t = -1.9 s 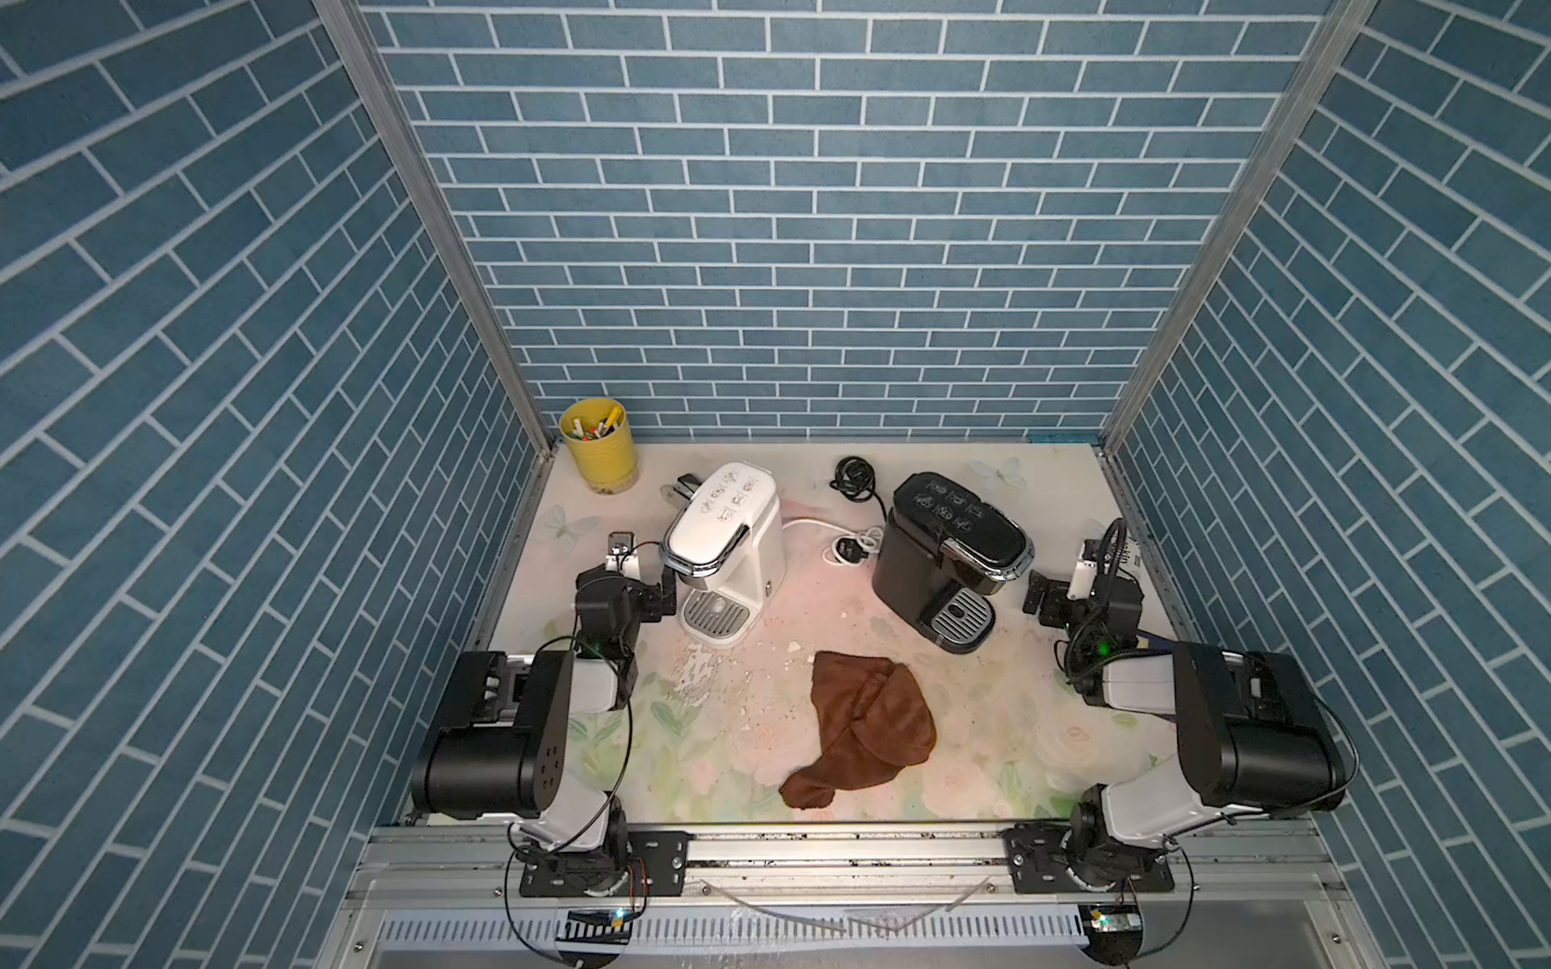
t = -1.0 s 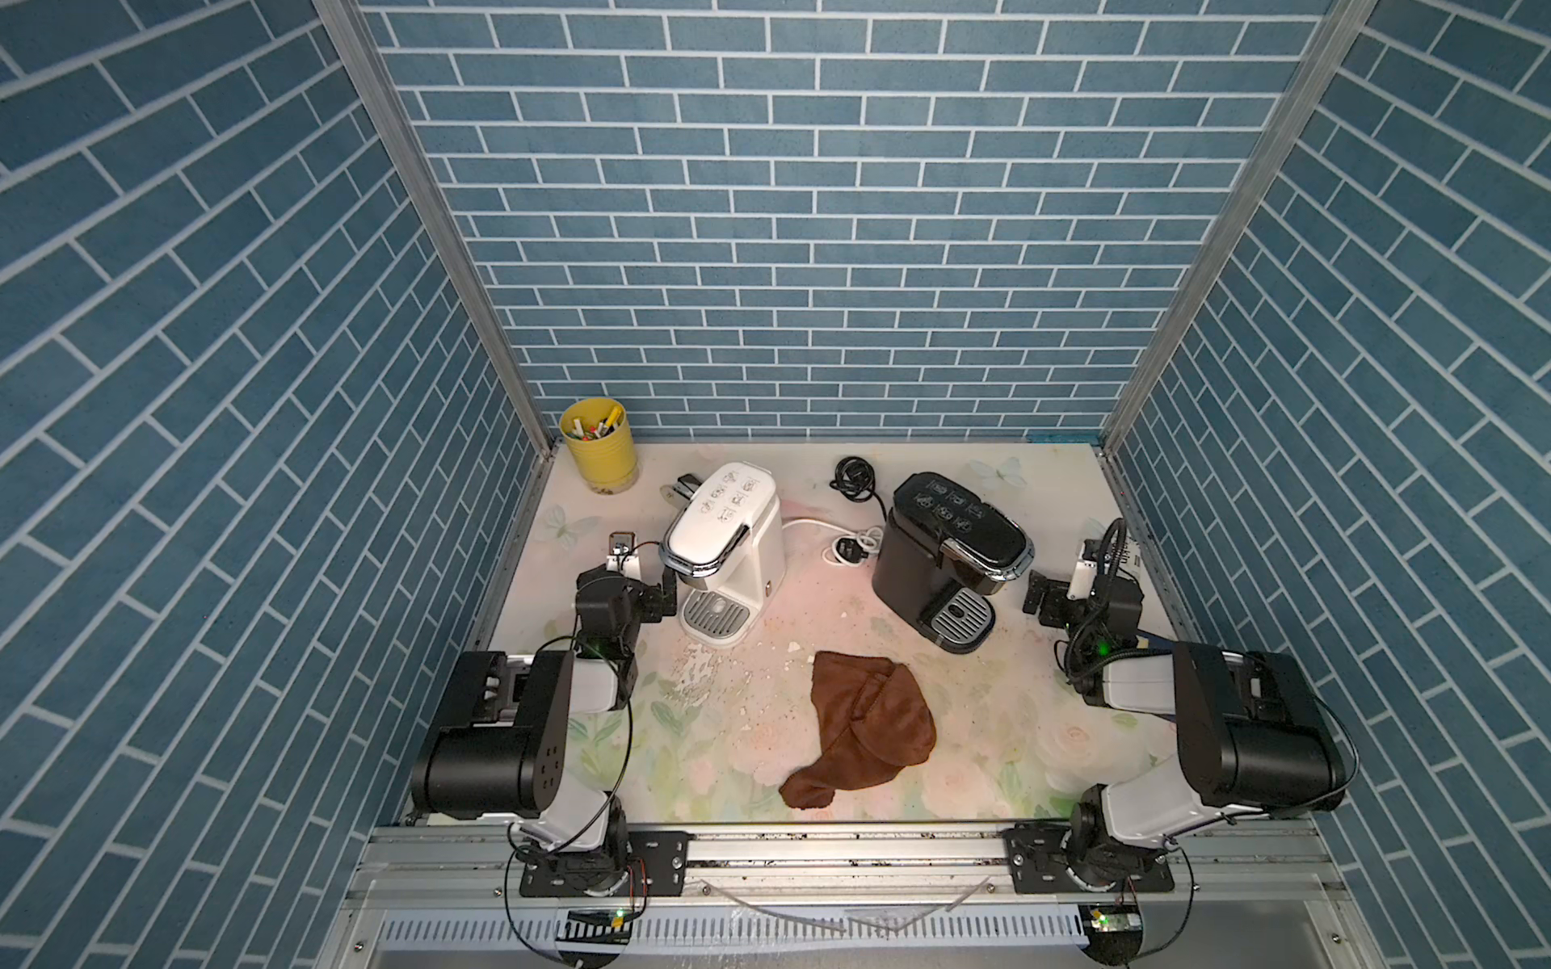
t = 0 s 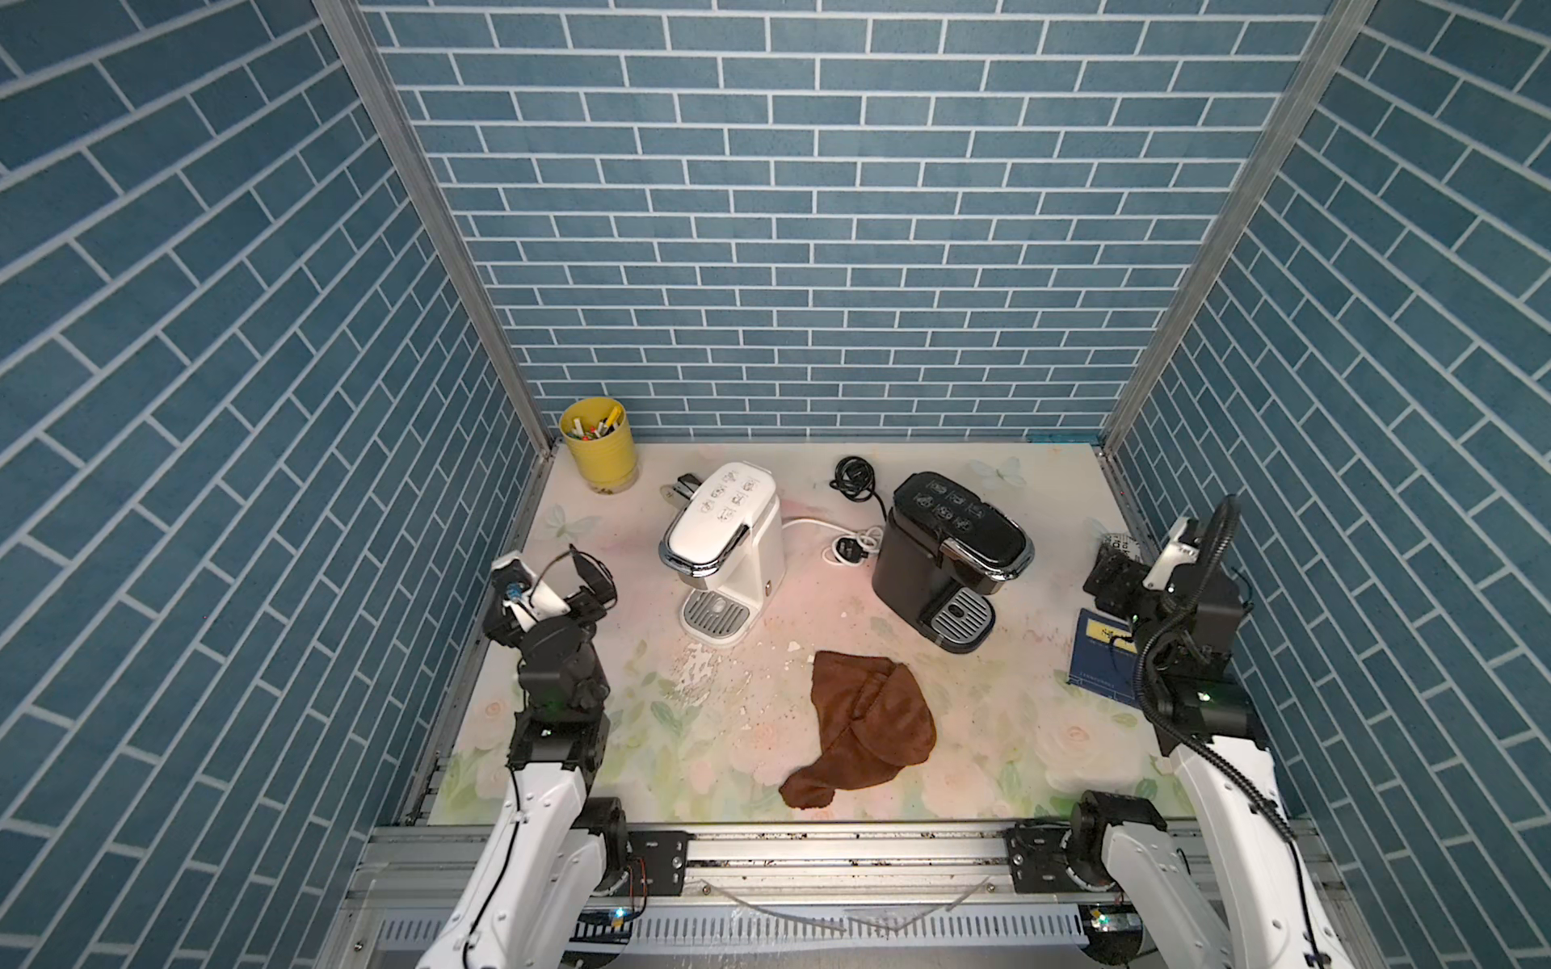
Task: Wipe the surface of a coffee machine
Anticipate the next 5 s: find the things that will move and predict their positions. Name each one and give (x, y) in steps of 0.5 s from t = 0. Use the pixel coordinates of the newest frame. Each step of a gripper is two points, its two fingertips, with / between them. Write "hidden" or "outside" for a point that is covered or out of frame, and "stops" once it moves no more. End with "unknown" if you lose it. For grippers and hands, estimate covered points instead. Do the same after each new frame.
brown cloth: (865, 724) (865, 724) (865, 724) (865, 726) (865, 731) (865, 713) (937, 525) (998, 511) (998, 519) (984, 537) (987, 541)
robot's left gripper: (506, 584)/(572, 549) (564, 498)/(621, 483) (700, 532)/(750, 570) (709, 534)/(758, 581) (706, 532)/(757, 579) (679, 523)/(736, 551) (732, 504)/(776, 512) (825, 547)/(845, 549) (865, 548)/(880, 548) (882, 540)/(896, 541) (882, 541)/(896, 542)
robot's right gripper: (1103, 547)/(1158, 570) (895, 548)/(945, 531) (856, 694)/(913, 661) (841, 741)/(893, 706) (853, 752)/(891, 723) (874, 727)/(876, 726) (965, 523)/(968, 523) (1026, 506)/(1028, 506) (1012, 519)/(1014, 520) (984, 552)/(986, 552) (1041, 513)/(1043, 514)

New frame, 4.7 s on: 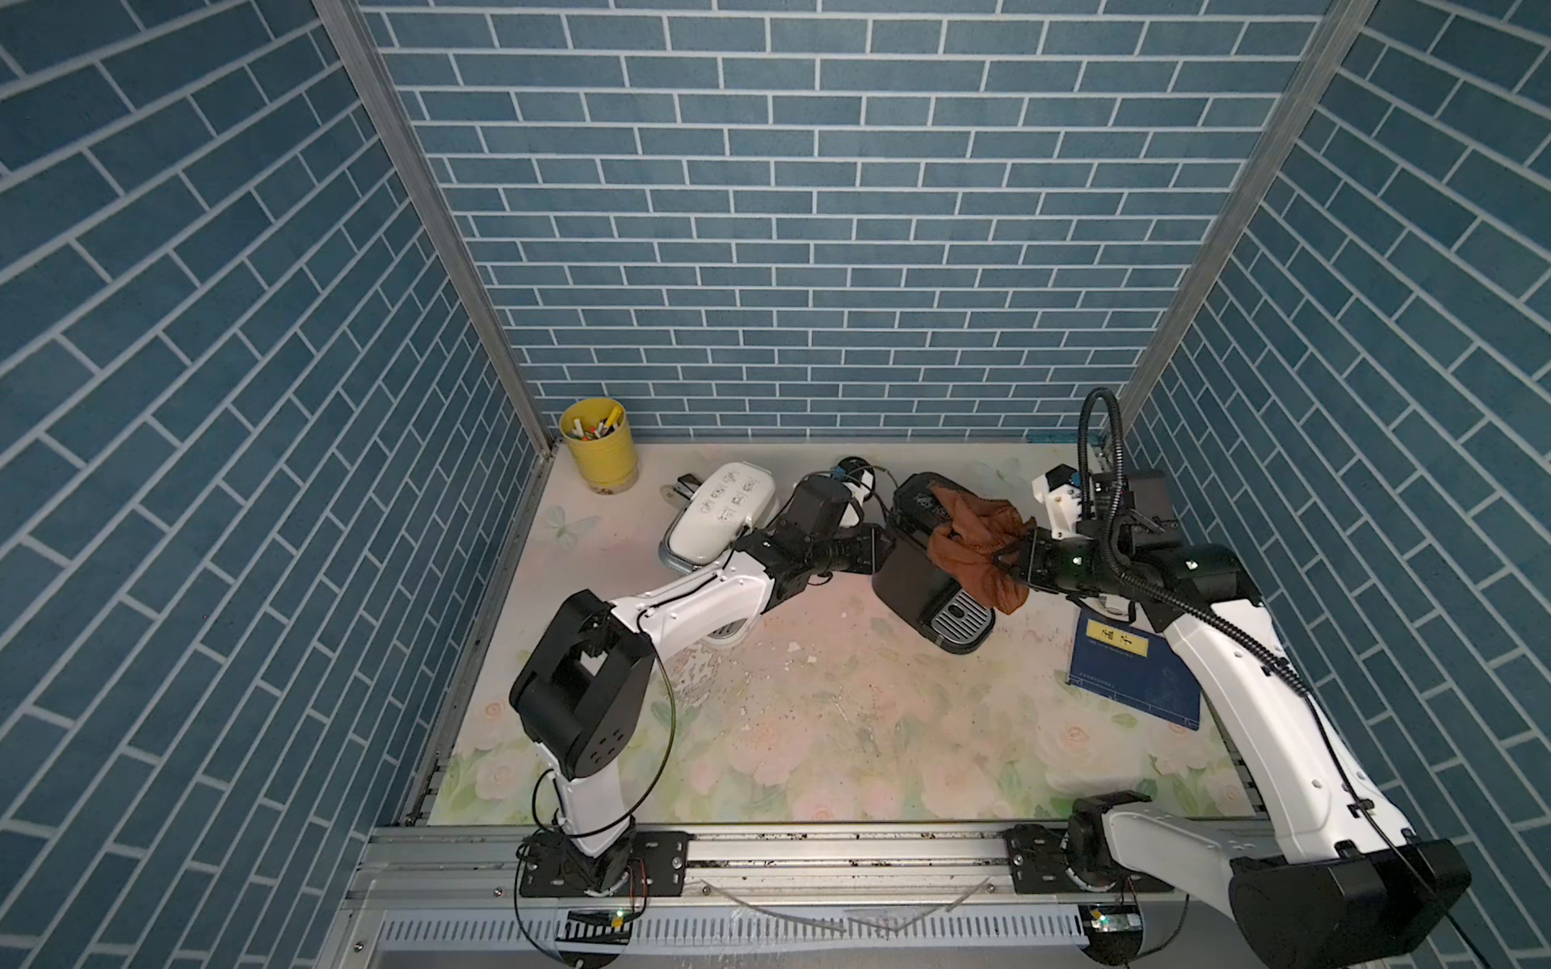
brown cloth: (979, 547) (992, 537) (1006, 526) (1008, 552) (1002, 573) (961, 553) (935, 503) (928, 510) (933, 508) (960, 509) (957, 564)
robot's right gripper: (997, 558)/(999, 558) (1045, 506)/(1047, 506) (1015, 528)/(1017, 529) (1005, 557)/(1007, 558) (1012, 575)/(1014, 575) (978, 535)/(980, 535) (940, 489)/(942, 489) (945, 560)/(947, 560) (931, 491)/(933, 491) (974, 505)/(976, 506) (957, 575)/(959, 575)

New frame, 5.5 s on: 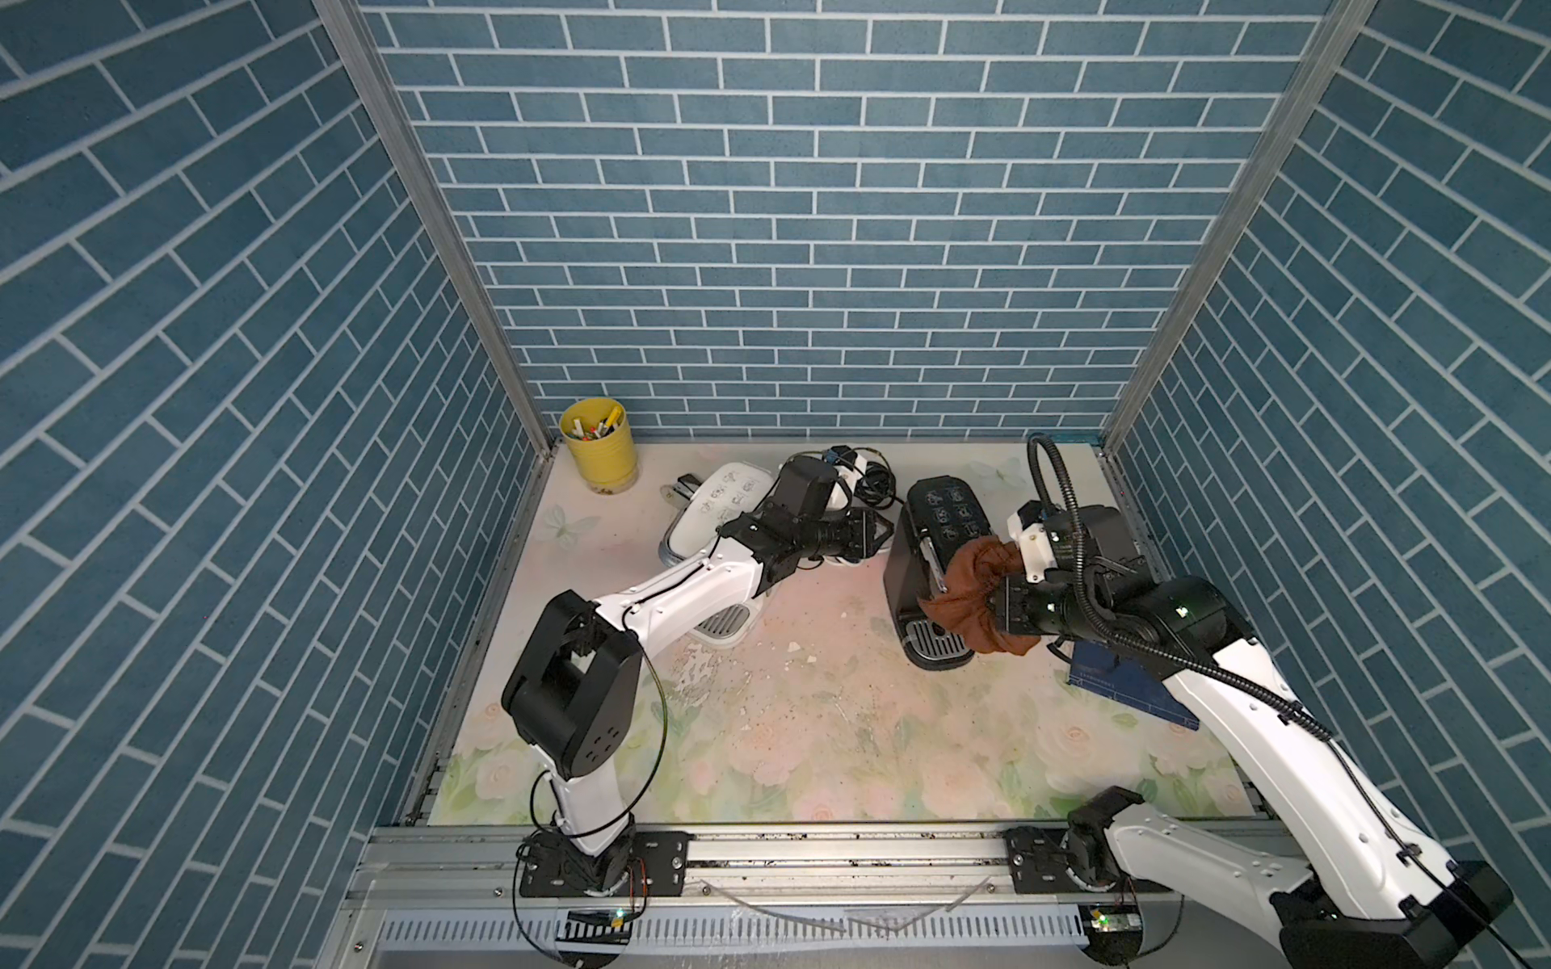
brown cloth: (979, 596) (951, 558) (946, 555) (950, 557) (944, 516) (963, 515) (980, 570) (980, 594) (975, 609) (973, 618) (984, 590)
robot's left gripper: (877, 526)/(892, 527) (883, 515)/(898, 516) (886, 508)/(901, 508) (885, 513)/(900, 513) (888, 513)/(903, 512) (913, 493)/(930, 494) (923, 501)/(940, 503) stops
robot's right gripper: (990, 599)/(992, 599) (961, 550)/(963, 550) (952, 541)/(954, 541) (950, 547)/(953, 548) (962, 509)/(963, 510) (977, 508)/(978, 509) (975, 563)/(976, 565) (982, 550)/(983, 552) (964, 600)/(965, 601) (969, 575)/(970, 576) (978, 593)/(978, 594)

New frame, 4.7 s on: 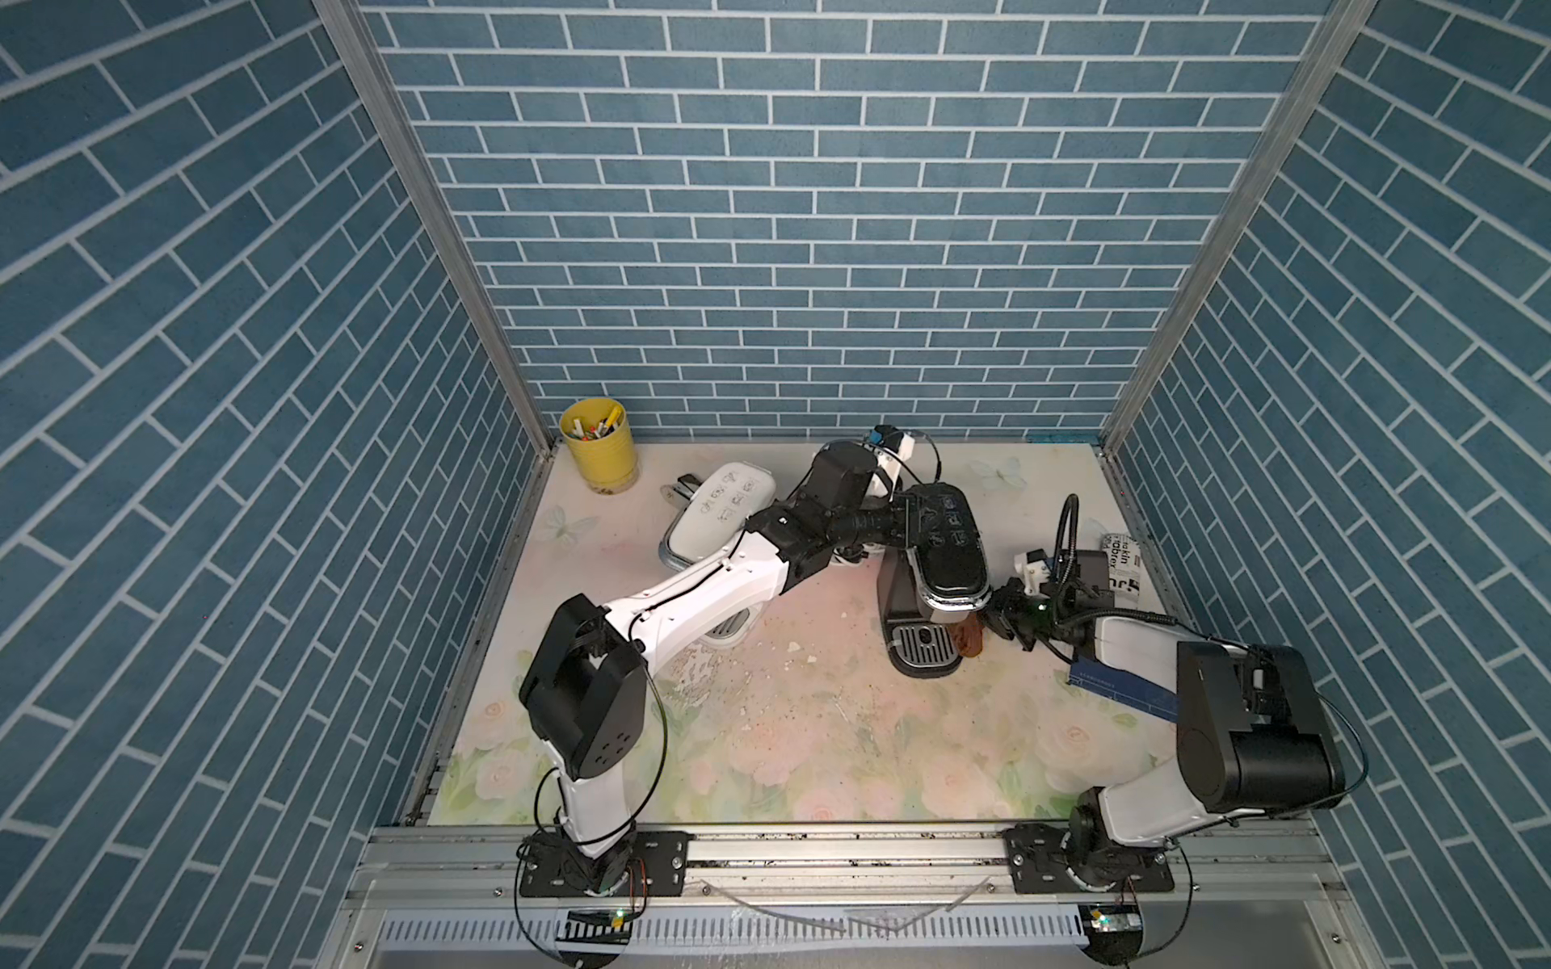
brown cloth: (972, 620) (990, 575) (987, 588) (983, 605) (983, 599) (980, 602) (966, 647) (949, 661) (971, 654) stops
robot's right gripper: (965, 606)/(966, 607) (989, 573)/(990, 574) (990, 591)/(991, 593) (986, 587)/(987, 588) (993, 558)/(994, 560) (969, 601)/(970, 602) (959, 648)/(961, 649) (940, 670)/(941, 672) (970, 650)/(971, 651) (981, 622)/(982, 623) (977, 627)/(978, 627)

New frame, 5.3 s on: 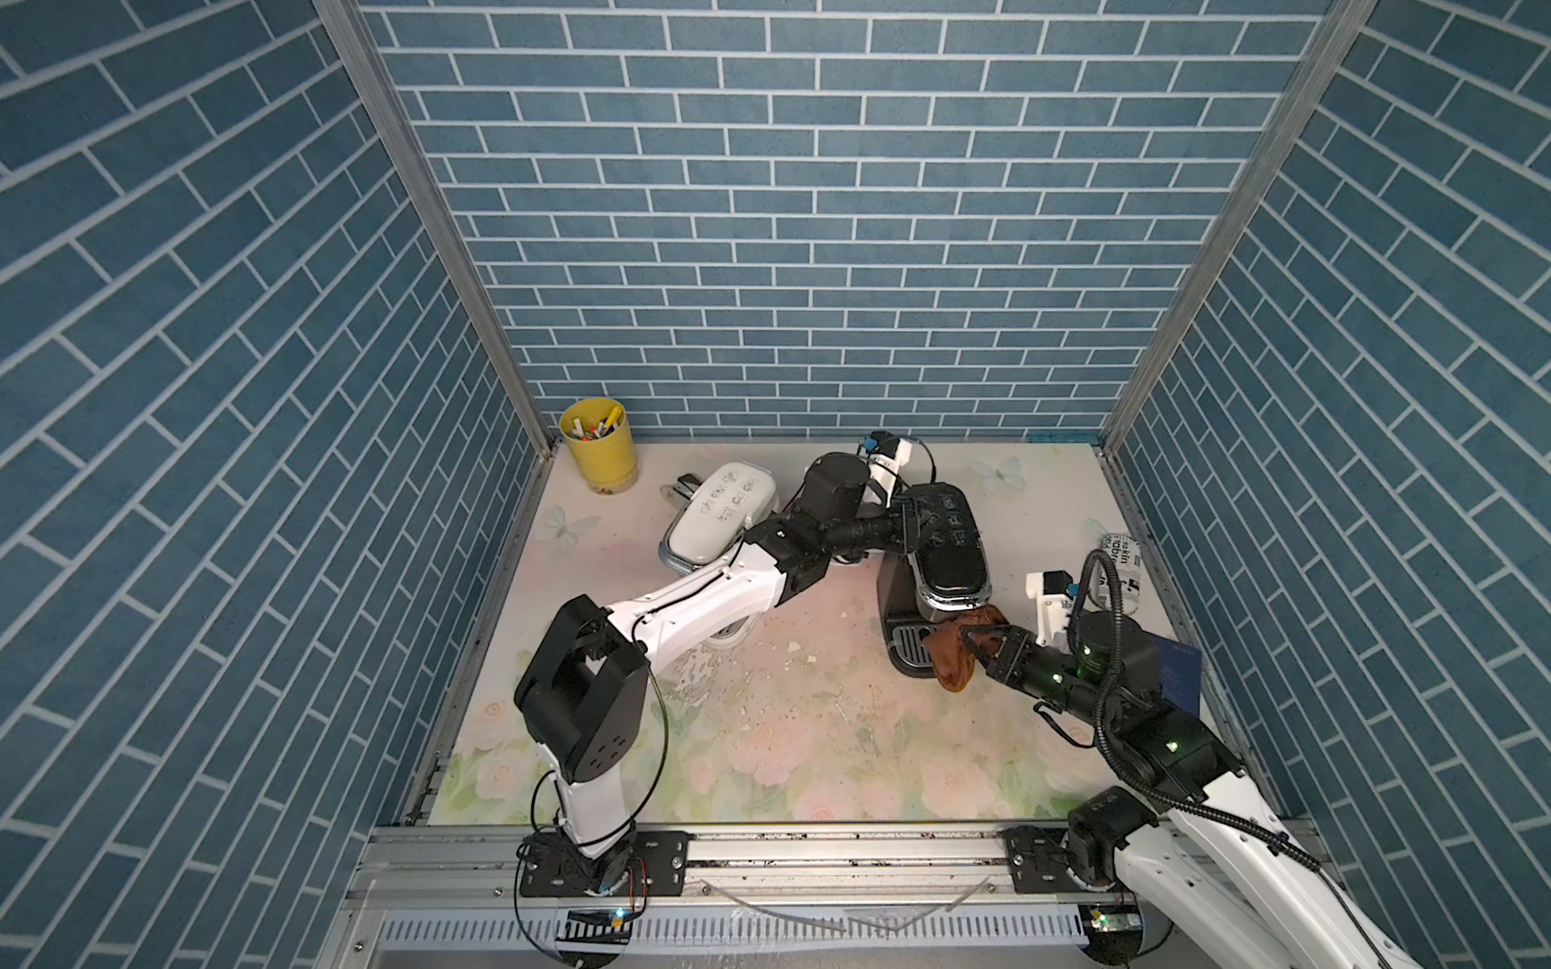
brown cloth: (962, 644) (938, 649) (927, 645) (944, 649) (967, 641) (984, 633) (985, 641) (974, 650) (959, 646) (938, 648) (925, 649)
robot's right gripper: (962, 631)/(963, 632) (937, 636)/(938, 636) (925, 619)/(927, 619) (947, 638)/(949, 638) (963, 621)/(965, 622) (991, 630)/(993, 631) (978, 630)/(980, 630) (983, 642)/(985, 643) (950, 633)/(952, 634) (933, 636)/(935, 637) (925, 634)/(926, 635)

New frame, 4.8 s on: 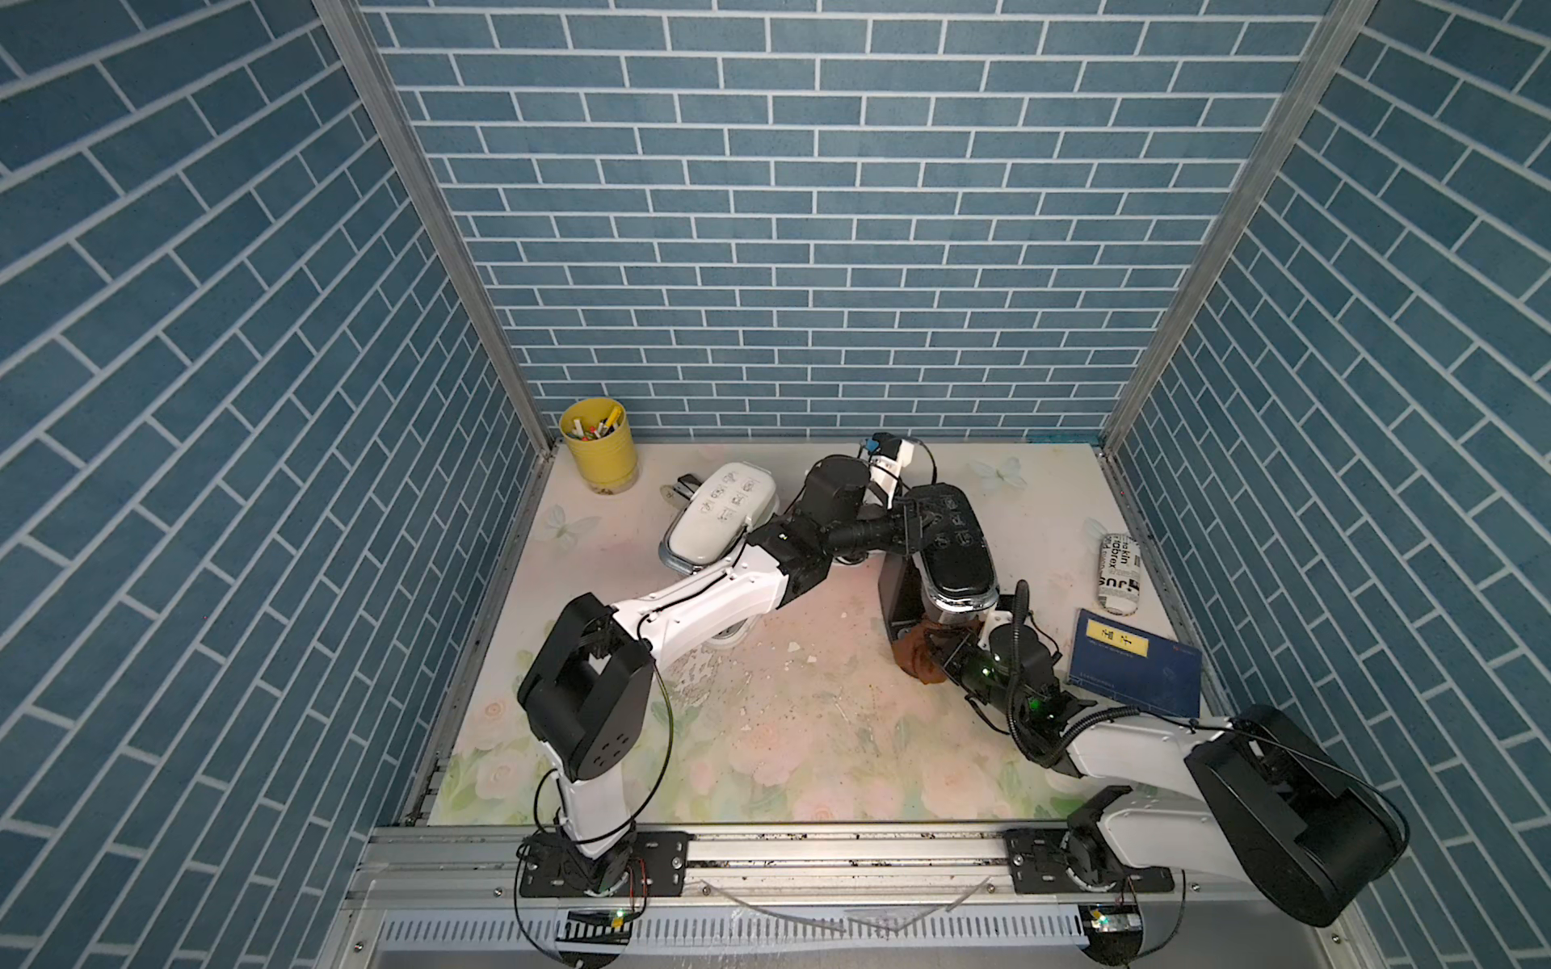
brown cloth: (928, 649) (921, 649) (945, 651) (945, 653) (930, 656) (938, 656) (960, 655) (945, 646) (929, 648) (926, 656) (969, 656)
robot's right gripper: (926, 635)/(927, 636) (921, 634)/(922, 635) (931, 638)/(932, 639) (965, 652)/(966, 653) (929, 655)/(930, 656) (925, 652)/(926, 654) (968, 656)/(969, 657) (947, 633)/(948, 634) (938, 635)/(939, 636) (923, 652)/(924, 654) (969, 658)/(971, 660)

